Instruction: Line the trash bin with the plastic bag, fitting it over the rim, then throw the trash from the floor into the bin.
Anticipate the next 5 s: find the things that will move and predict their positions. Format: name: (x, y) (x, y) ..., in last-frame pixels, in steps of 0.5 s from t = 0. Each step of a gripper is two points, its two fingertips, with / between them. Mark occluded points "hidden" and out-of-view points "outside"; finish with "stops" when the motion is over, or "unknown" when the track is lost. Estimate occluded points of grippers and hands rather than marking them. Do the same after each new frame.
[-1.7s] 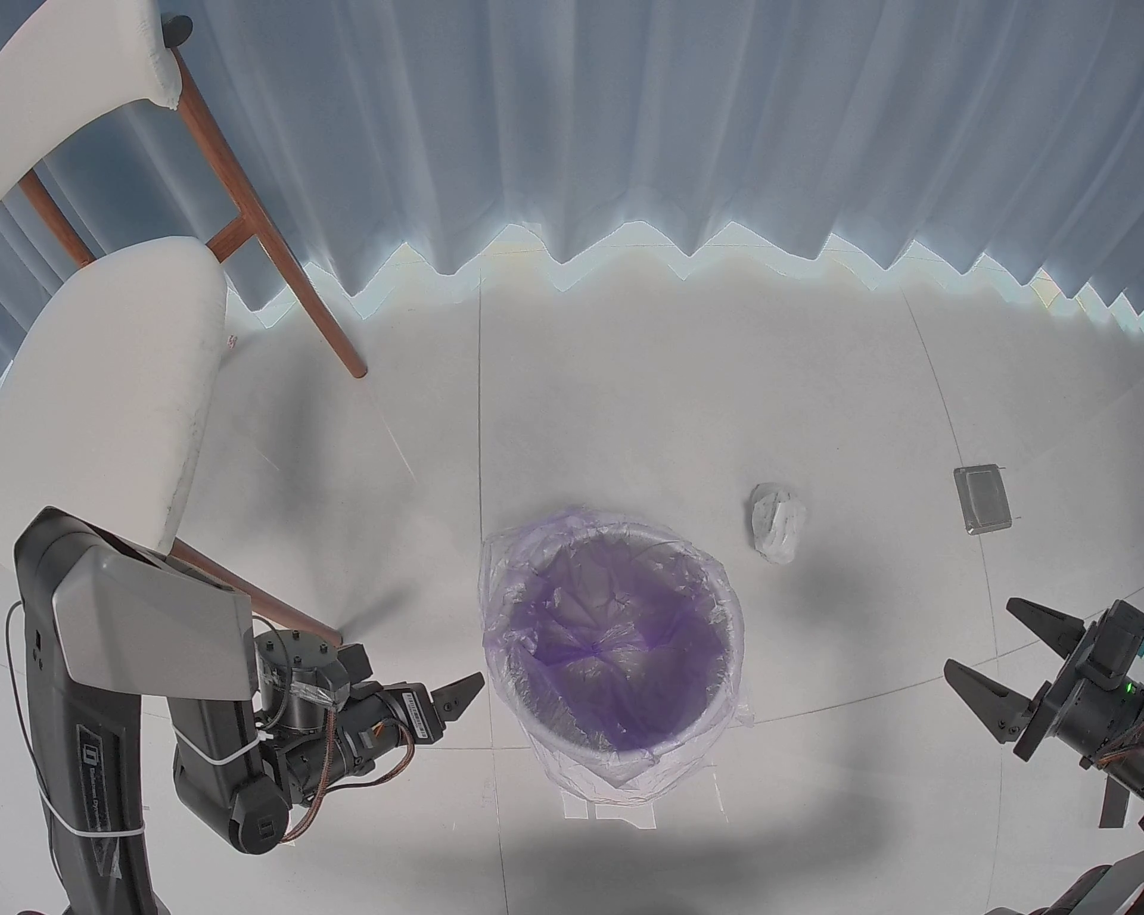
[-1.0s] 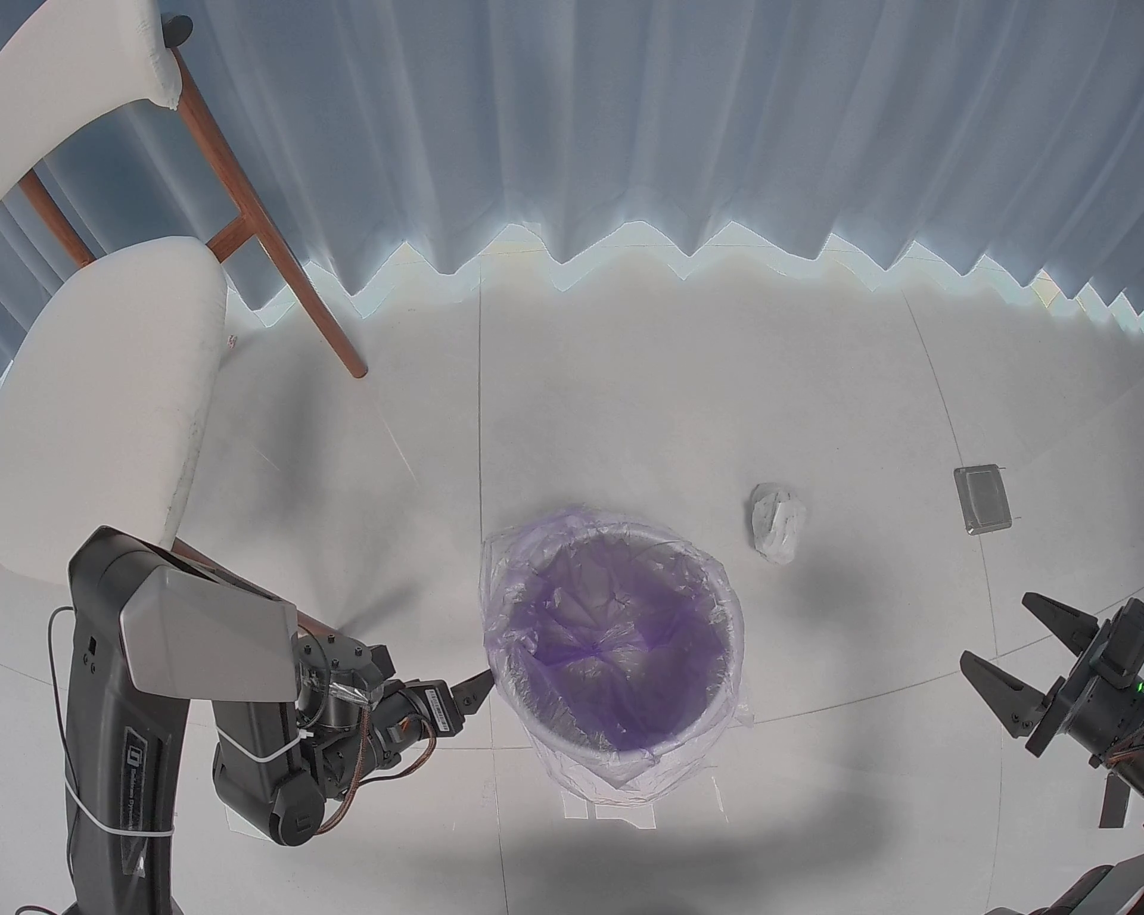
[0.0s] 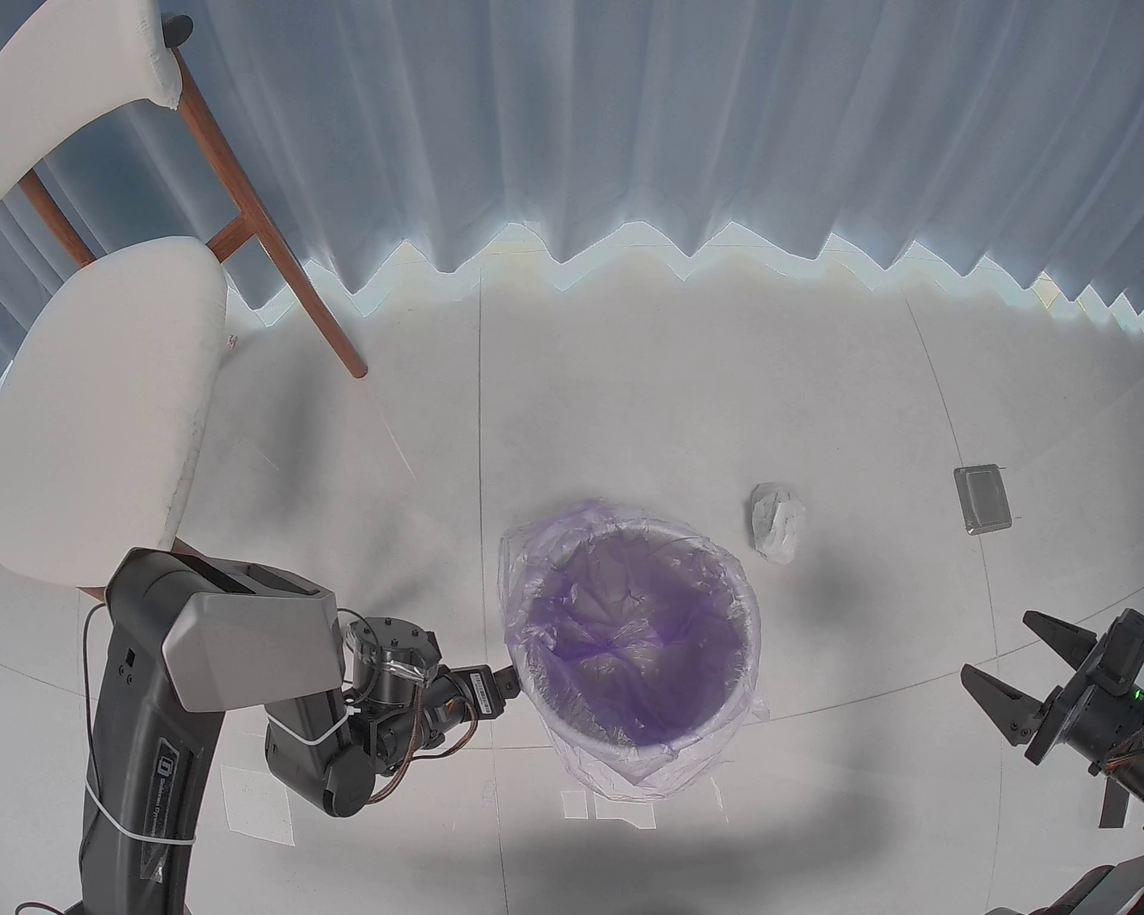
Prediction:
robot's left gripper: (459, 672)/(529, 663) (466, 643)/(536, 632) (470, 621)/(542, 607) (457, 619)/(530, 605) (452, 630)/(525, 617) (409, 669)/(488, 656) (389, 665)/(473, 652) (369, 644)/(454, 621) (301, 618)/(377, 586) (239, 558)/(301, 512) (223, 569)/(283, 523)
robot's right gripper: (969, 672)/(1028, 623) (974, 699)/(1032, 649) (977, 705)/(1034, 654) (975, 711)/(1033, 660) (973, 724)/(1031, 675) (978, 710)/(1028, 691) (945, 674)/(993, 685) (841, 667)/(899, 705) (759, 640)/(824, 691) (717, 665)/(782, 717) (683, 668)/(747, 719)

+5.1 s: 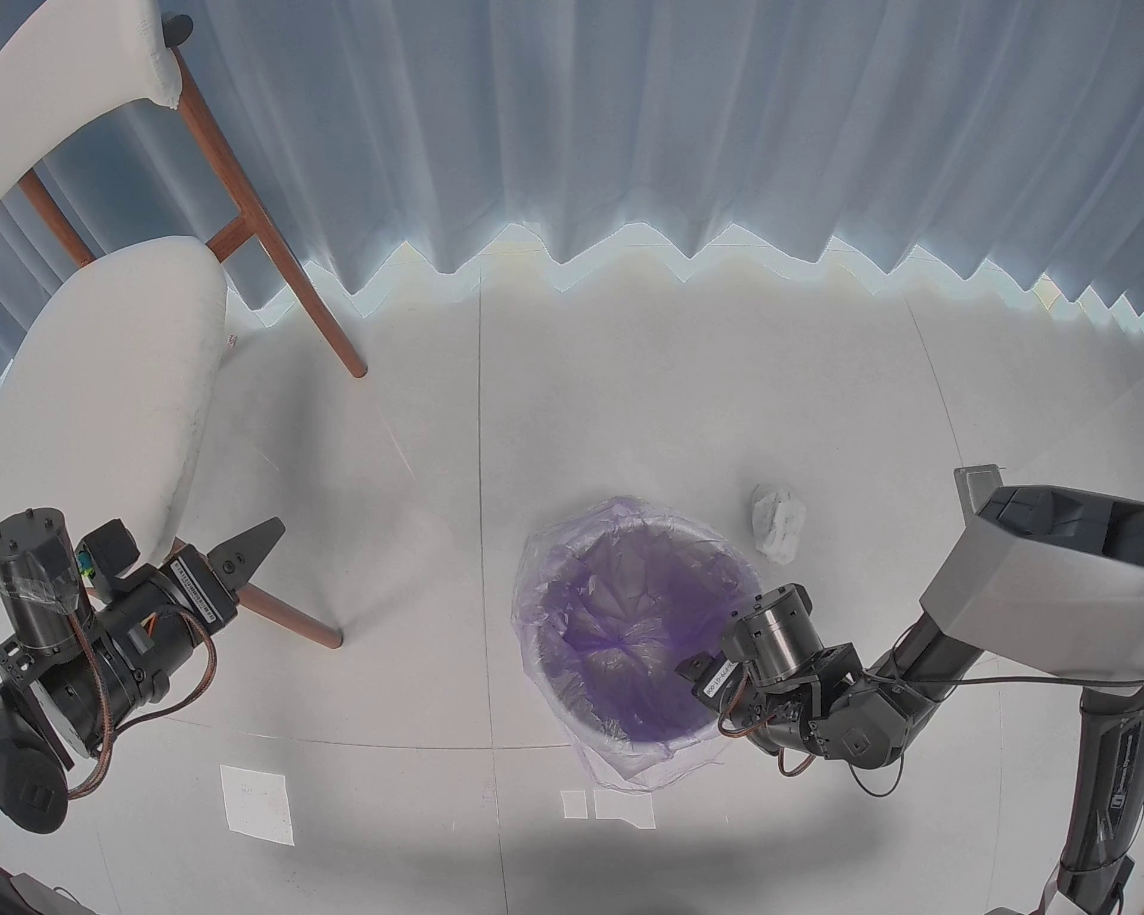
round trash bin: (647, 633) (633, 640) (618, 647) (624, 693) (637, 695) (652, 689) (665, 702) (665, 700) (664, 686) (662, 651) (661, 630)
purple plastic bag: (642, 640) (623, 642) (604, 645) (595, 690) (626, 697) (644, 693) (661, 704) (658, 701) (656, 688) (654, 655) (652, 635)
crumpled white tissue: (776, 522) (776, 522) (776, 522) (776, 522) (776, 522) (776, 522) (776, 522) (776, 520) (774, 512) (772, 488) (770, 473)
robot's left gripper: (220, 573)/(279, 527) (208, 582)/(266, 536) (203, 590)/(261, 546) (201, 603)/(259, 562) (203, 608)/(260, 568) (207, 629)/(265, 594) (205, 630)/(262, 594) (263, 666)/(331, 643) (380, 694)/(459, 686) (404, 730)/(484, 725) (439, 739)/(515, 738)
robot's right gripper: (684, 672)/(745, 721) (714, 692)/(723, 698) (714, 658)/(724, 659) (697, 645)/(705, 639) (691, 623)/(699, 616) (691, 610)/(700, 601) (666, 607)/(730, 570) (739, 578)/(809, 582) (863, 609)/(921, 630) (880, 644)/(933, 671) (873, 637)/(925, 666)

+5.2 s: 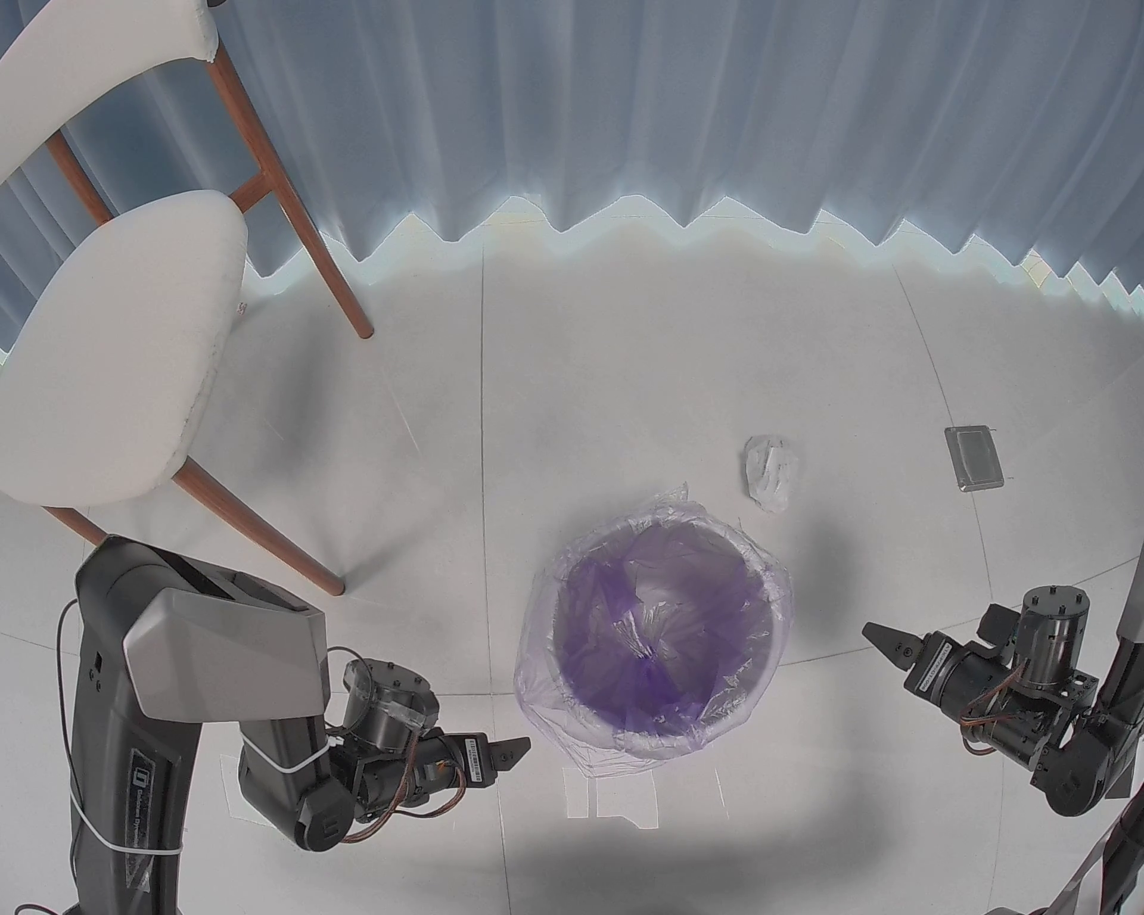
round trash bin: (661, 629) (661, 629) (661, 629) (661, 629) (661, 629) (661, 633) (662, 654) (663, 693) (664, 732) (665, 756) (665, 756)
purple plastic bag: (652, 634) (656, 633) (657, 629) (657, 625) (655, 626) (654, 631) (655, 651) (656, 689) (657, 726) (658, 749) (658, 749)
crumpled white tissue: (770, 472) (770, 472) (770, 472) (770, 472) (770, 472) (771, 475) (773, 490) (776, 517) (779, 545) (786, 564) (812, 571)
robot's left gripper: (450, 745)/(525, 743) (477, 696)/(553, 691) (464, 683)/(542, 677) (442, 696)/(516, 682) (442, 687)/(518, 659) (416, 641)/(501, 598) (340, 568)/(426, 542) (288, 526)/(376, 498) (218, 482)/(297, 447) (160, 461)/(232, 420) (129, 440)/(196, 398)
robot's right gripper: (870, 634)/(921, 662) (857, 649)/(911, 675) (856, 658)/(909, 685) (859, 663)/(912, 690) (866, 663)/(916, 696) (874, 635)/(918, 677) (857, 590)/(904, 624) (806, 542)/(861, 573) (767, 558)/(824, 579) (760, 549)/(803, 563) (808, 569)/(813, 570)

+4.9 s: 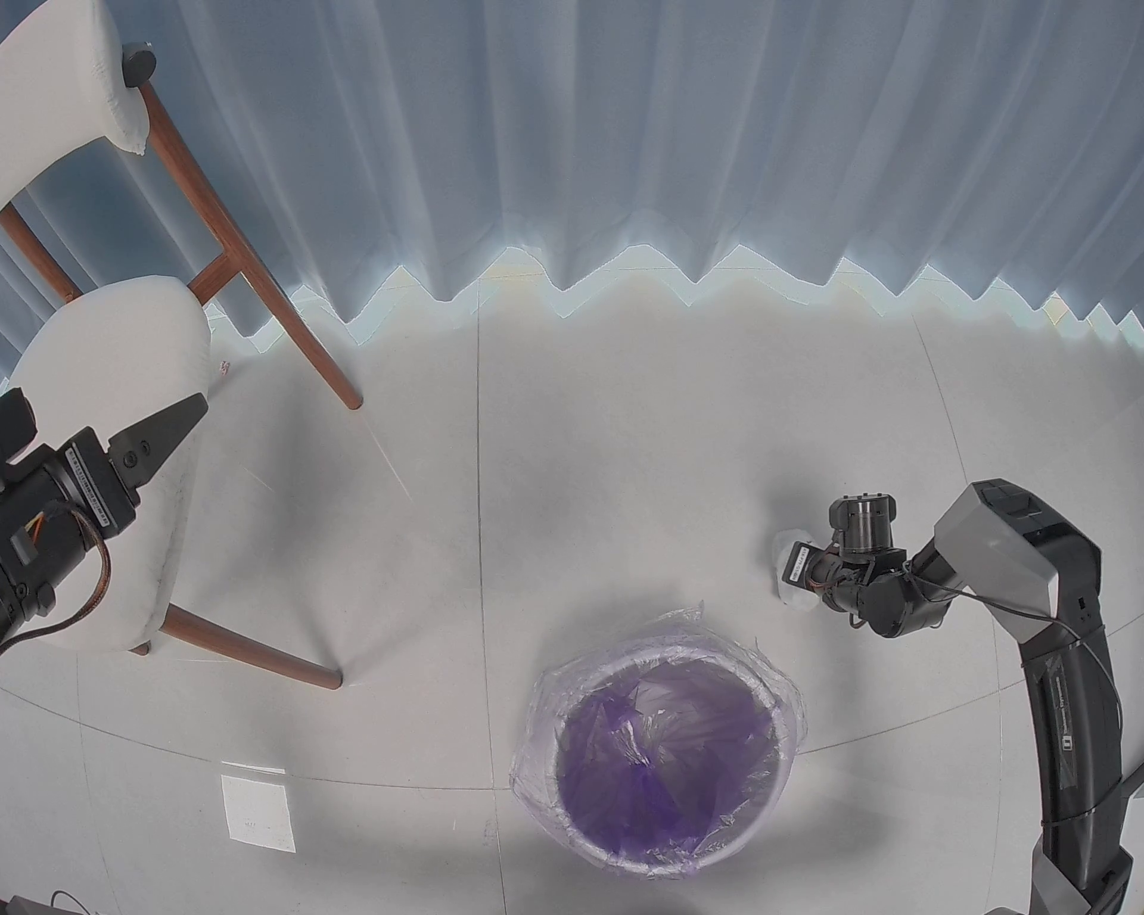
round trash bin: (665, 756) (665, 756) (666, 743) (670, 719) (677, 681) (685, 642) stops
purple plastic bag: (658, 749) (658, 749) (658, 737) (660, 715) (665, 678) (669, 642) stops
crumpled white tissue: (797, 568) (870, 583) (934, 607) (963, 622) (939, 624) (915, 625) (854, 614) (781, 618) (728, 627) (700, 629) (682, 636)
robot's left gripper: (132, 446)/(200, 404) (127, 452)/(193, 422) (119, 463)/(180, 441) (104, 490)/(144, 455) (84, 531)/(121, 506) (66, 577)/(105, 575) (63, 692)/(110, 721) (77, 770)/(143, 816) (33, 761)/(103, 786) (42, 763)/(117, 797) (43, 763)/(119, 798)
robot's right gripper: (797, 564)/(802, 566) (874, 576)/(879, 578) (949, 581)/(953, 584) (990, 658)/(995, 659) (982, 673)/(986, 674) (933, 642)/(939, 641) (869, 623)/(875, 621) (793, 618)/(799, 615) (741, 636)/(747, 633) (713, 634)/(720, 631) (695, 640)/(701, 637)

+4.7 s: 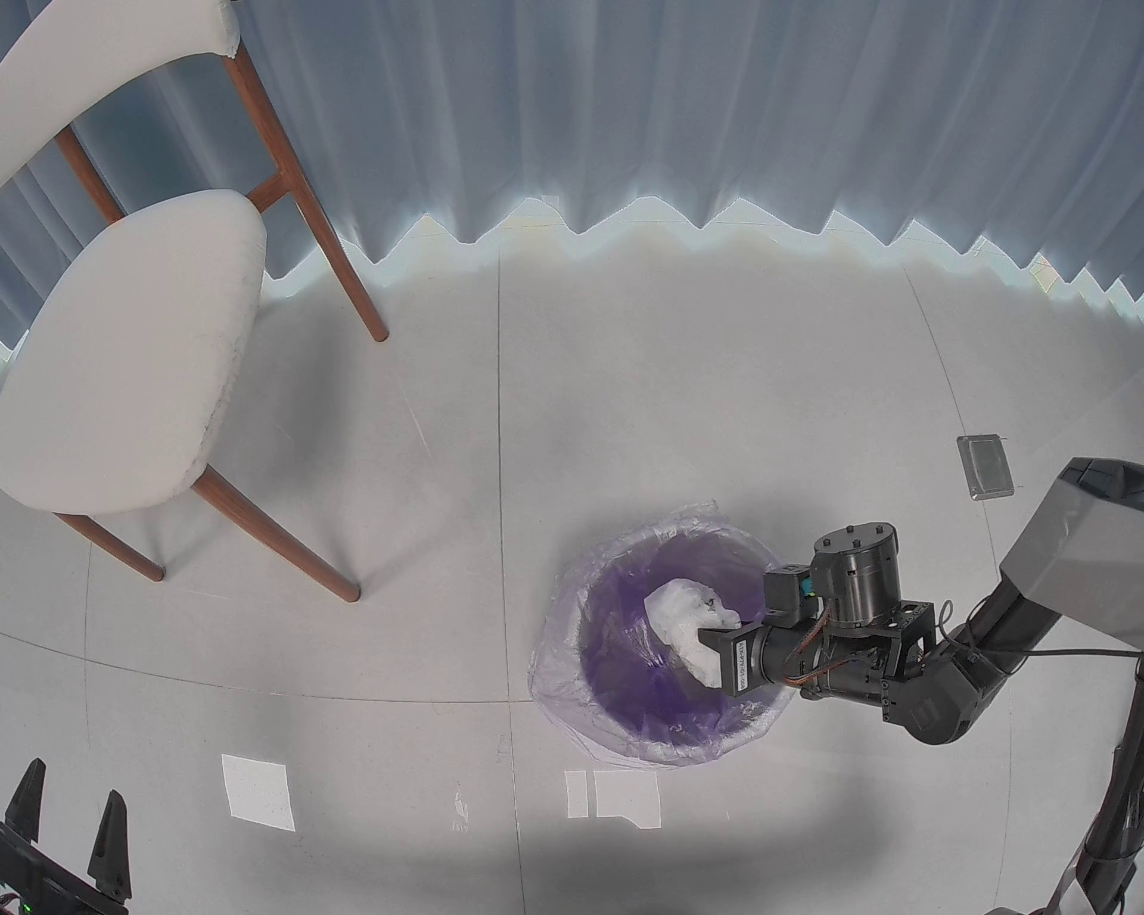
crumpled white tissue: (692, 631) (675, 639) (659, 647) stops
robot's left gripper: (42, 763)/(117, 797) (43, 763)/(119, 799) (43, 763)/(119, 798) (42, 762)/(119, 798) (56, 769)/(139, 815) stops
robot's right gripper: (705, 636)/(712, 633) (691, 640)/(697, 637) (665, 651)/(713, 634) (655, 652)/(728, 627) (674, 639)/(751, 617) (750, 620)/(827, 599) (869, 618)/(941, 600) (933, 628)/(1001, 608) (982, 654)/(1046, 634) (1014, 696)/(1076, 671) (1033, 776)/(1094, 744)

